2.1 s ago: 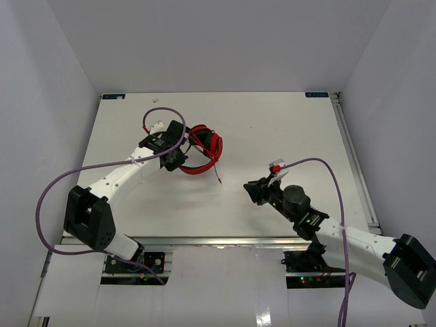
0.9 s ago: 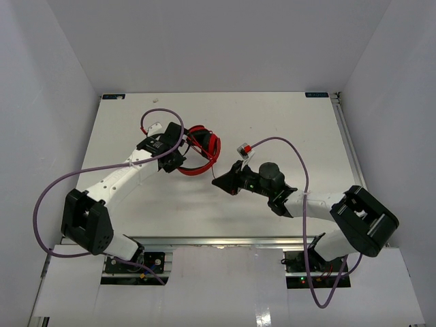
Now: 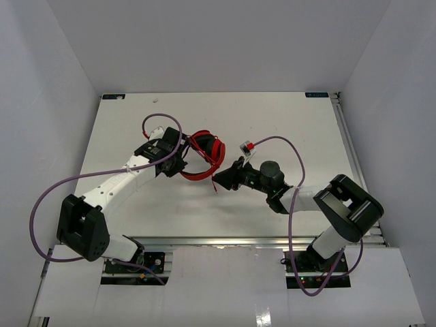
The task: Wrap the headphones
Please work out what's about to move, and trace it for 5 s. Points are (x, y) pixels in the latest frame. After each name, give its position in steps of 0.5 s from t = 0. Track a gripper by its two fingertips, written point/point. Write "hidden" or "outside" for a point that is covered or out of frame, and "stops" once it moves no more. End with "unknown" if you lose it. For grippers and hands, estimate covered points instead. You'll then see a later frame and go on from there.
red and black wired headphones: (203, 155) (203, 155) (203, 156) (203, 157) (204, 159) (206, 165) (206, 168) stops
robot's left gripper: (179, 169)/(179, 169) (179, 169)/(179, 169) (179, 169)/(179, 169) (179, 169)/(179, 169) (179, 170)/(179, 170) (184, 175)/(184, 175) (181, 178)/(190, 174) (175, 172)/(191, 167) (196, 180)/(208, 186) (199, 183)/(208, 189) (197, 185)/(207, 192)
robot's right gripper: (212, 177)/(215, 175) (216, 187)/(221, 181) (212, 184)/(217, 175) (209, 184)/(211, 181) (223, 182)/(223, 182) stops

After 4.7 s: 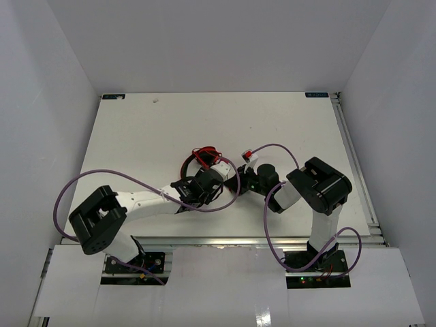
red and black wired headphones: (204, 168) (204, 168) (204, 168) (204, 167) (203, 166) (199, 169) (202, 171) (224, 161) (230, 163) (217, 175) (211, 173)
robot's left gripper: (199, 184)/(208, 191) (197, 185)/(205, 192) (197, 183)/(207, 192) (196, 180)/(205, 189) (199, 180)/(207, 188) (208, 186)/(208, 186) (216, 184)/(216, 184) (233, 174)/(233, 174) (231, 169)/(231, 169) (214, 168)/(214, 168) (202, 162)/(202, 162)
robot's right gripper: (225, 181)/(225, 181) (225, 182)/(225, 182) (226, 183)/(226, 183) (227, 183)/(227, 183) (228, 184)/(228, 184) (232, 183)/(232, 183) (236, 183)/(236, 183) (240, 169)/(240, 169) (243, 163)/(243, 163) (233, 164)/(233, 164) (219, 164)/(219, 164)

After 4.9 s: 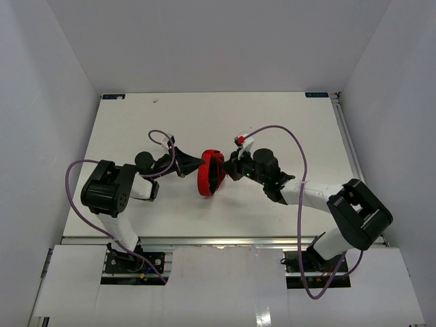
red and black wired headphones: (212, 173) (205, 172) (205, 173) (206, 175) (204, 177) (204, 176) (208, 174) (208, 173) (207, 170) stops
robot's left gripper: (204, 162)/(204, 162) (190, 166)/(189, 159) (166, 130)/(172, 126) (176, 165)/(186, 163) (166, 171)/(178, 169) (174, 183)/(185, 182) (179, 177)/(188, 175) (184, 175)/(191, 174) (188, 172)/(188, 172) (178, 170)/(190, 167) (174, 163)/(180, 161)
robot's right gripper: (221, 164)/(221, 164) (208, 163)/(208, 163) (204, 163)/(204, 163) (204, 163)/(204, 163) (197, 168)/(197, 168) (197, 167)/(197, 167) (201, 166)/(201, 166) (201, 167)/(201, 166) (207, 167)/(208, 167) (202, 166)/(210, 160) (210, 164)/(221, 157)

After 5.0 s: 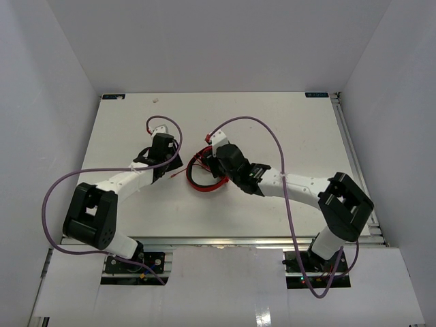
robot's left gripper: (174, 163)/(180, 161) (167, 179)/(177, 176) (169, 180)/(178, 178) (174, 168)/(174, 168) (170, 155)/(170, 155) (163, 159)/(169, 157) (165, 159)/(171, 155) (167, 167)/(173, 161) (171, 164)/(173, 162) (172, 162)/(172, 162) (170, 160)/(170, 160)
robot's right gripper: (211, 164)/(221, 157) (219, 174)/(232, 167) (218, 179)/(231, 172) (216, 178)/(230, 172) (222, 176)/(234, 170) (224, 175)/(236, 170) stops

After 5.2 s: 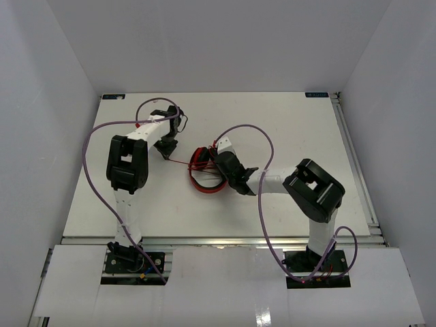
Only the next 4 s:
red and black wired headphones: (208, 170) (203, 160) (201, 153) stops
robot's left gripper: (165, 158)/(165, 158) (157, 154)/(157, 154) (156, 148)/(156, 148) (148, 149)/(157, 139) (164, 136)/(179, 129) (195, 158)/(211, 160) (195, 169)/(214, 175) (194, 166)/(213, 172) (192, 165)/(211, 171)
robot's right gripper: (225, 167)/(231, 164) (220, 156)/(224, 154) (220, 149)/(224, 147) (218, 150)/(230, 145) (212, 141)/(227, 135) (235, 158)/(252, 151) (240, 176)/(259, 170) (241, 173)/(261, 168) (243, 172)/(262, 167)

